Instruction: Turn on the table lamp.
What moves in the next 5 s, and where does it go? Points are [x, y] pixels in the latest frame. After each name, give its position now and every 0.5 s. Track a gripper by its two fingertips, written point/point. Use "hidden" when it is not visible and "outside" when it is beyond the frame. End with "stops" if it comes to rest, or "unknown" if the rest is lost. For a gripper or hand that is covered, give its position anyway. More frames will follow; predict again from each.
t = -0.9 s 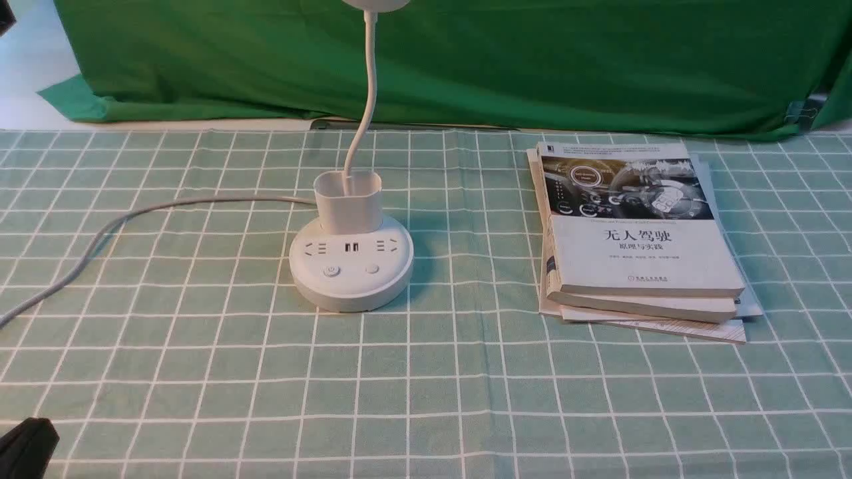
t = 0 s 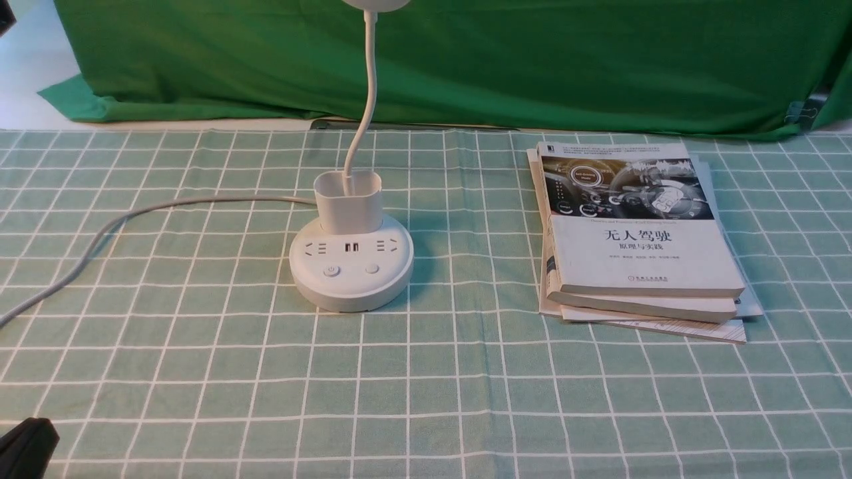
robot's left gripper: [55, 421]/[58, 422] outside outside [184, 255]/[186, 255] [373, 237]/[375, 238] [385, 265]/[387, 266] [380, 248]/[382, 248] [378, 261]/[380, 261] [375, 277]/[377, 278] [370, 278]/[372, 278] [351, 245]/[353, 245]

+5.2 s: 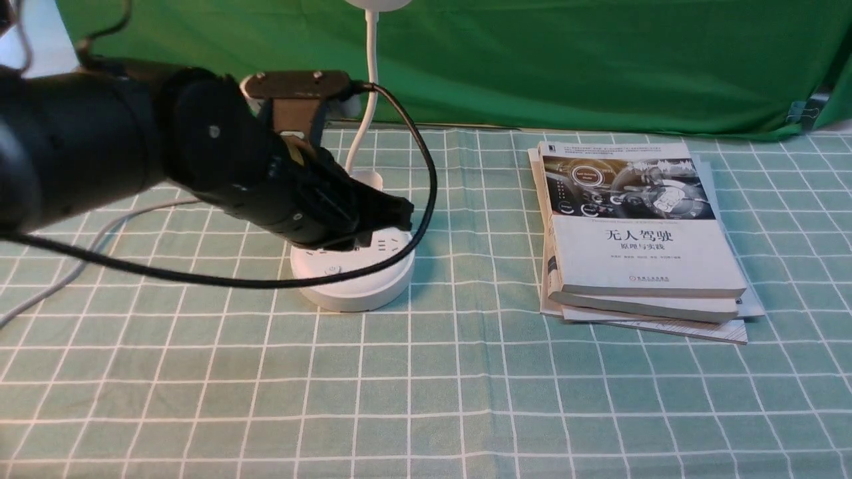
robot's left gripper: [375, 233]/[377, 233] [386, 253]/[388, 253] [381, 258]/[383, 259] [385, 241]/[386, 241] [362, 278]/[364, 278] [211, 249]/[214, 250] [87, 341]/[90, 343] outside [35, 424]/[38, 424] stops

